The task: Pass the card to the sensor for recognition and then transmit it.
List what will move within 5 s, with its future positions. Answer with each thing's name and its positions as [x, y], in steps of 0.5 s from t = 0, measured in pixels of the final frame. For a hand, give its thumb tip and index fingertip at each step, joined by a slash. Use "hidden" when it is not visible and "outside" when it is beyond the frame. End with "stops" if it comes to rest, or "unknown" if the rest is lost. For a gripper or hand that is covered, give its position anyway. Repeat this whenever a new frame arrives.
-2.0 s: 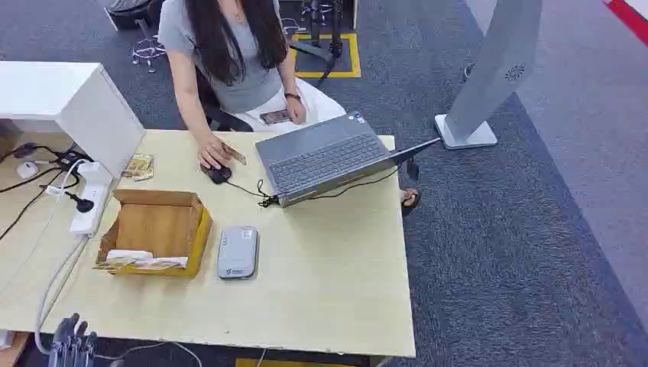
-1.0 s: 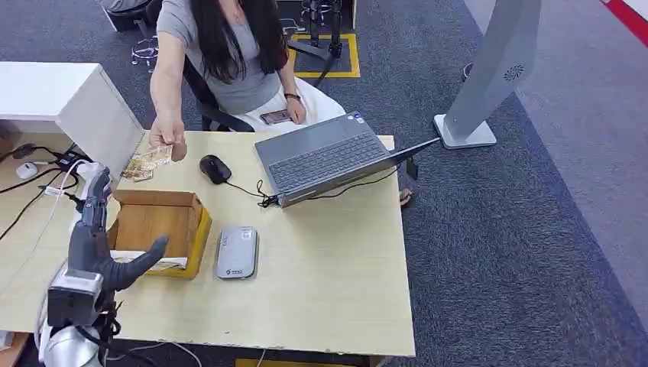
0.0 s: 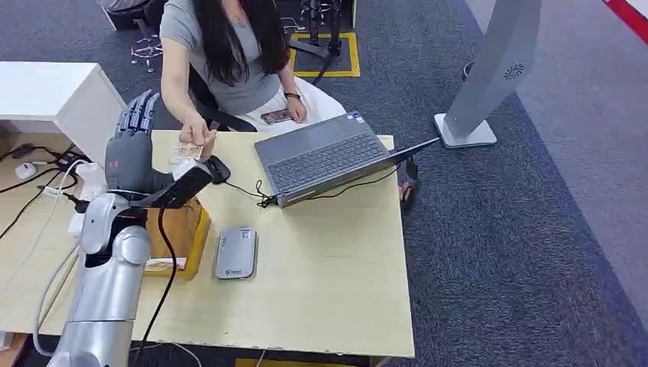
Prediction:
printed card: [186, 152] [144, 145] [137, 136] [159, 148] [210, 183] hidden hidden hidden hidden [163, 105] [166, 102]
robot hand: [185, 170]/[157, 93] [149, 156]/[131, 95] [136, 140]/[135, 128] [162, 152]/[161, 142] [217, 191]/[217, 179] [227, 214]/[227, 202] [230, 224]/[231, 212] [207, 182]/[207, 170] [184, 140]/[182, 128] [166, 106]/[164, 93] [172, 106]/[169, 89]
human hand on the left: [199, 143]/[192, 148] [154, 132]/[146, 139] [141, 138]/[148, 145] [173, 149]/[173, 161] [184, 158]/[189, 167] [185, 159]/[190, 168] [187, 159]/[191, 167] [188, 152]/[191, 161] [189, 145]/[191, 154] [188, 136]/[189, 145] [184, 118]/[184, 127]

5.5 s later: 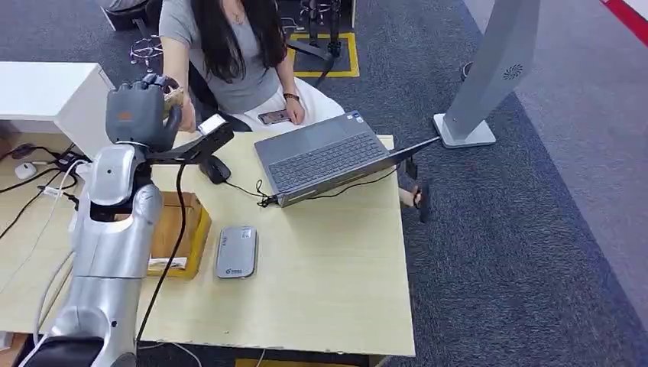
printed card: [170, 98] [176, 128] [182, 158] [180, 180] [176, 183] stops
robot hand: [177, 105]/[173, 84] [175, 177]/[167, 141] [172, 250]/[160, 199] [164, 307]/[149, 245] [155, 290]/[138, 230] [171, 284]/[158, 225] [173, 282]/[158, 224] [173, 280]/[158, 221] [171, 280]/[155, 220] [165, 280]/[148, 222] [159, 275]/[148, 231]
human hand on the left: [179, 99]/[179, 109] [185, 125]/[184, 136] [192, 151]/[188, 163] [195, 174]/[186, 185] [195, 174]/[185, 185] [193, 176]/[182, 183] stops

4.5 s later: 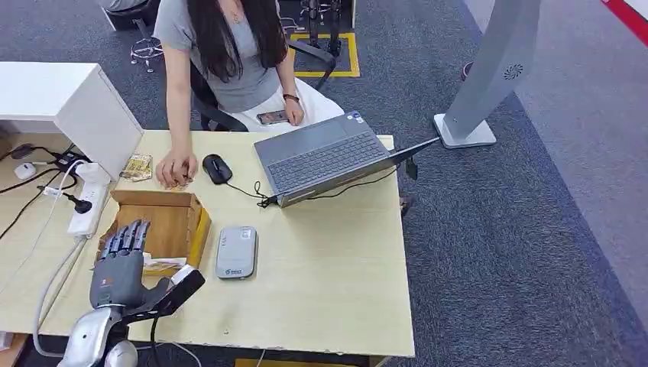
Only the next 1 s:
robot hand: [165, 280]/[148, 222] [159, 275]/[148, 231] [151, 265]/[153, 252]

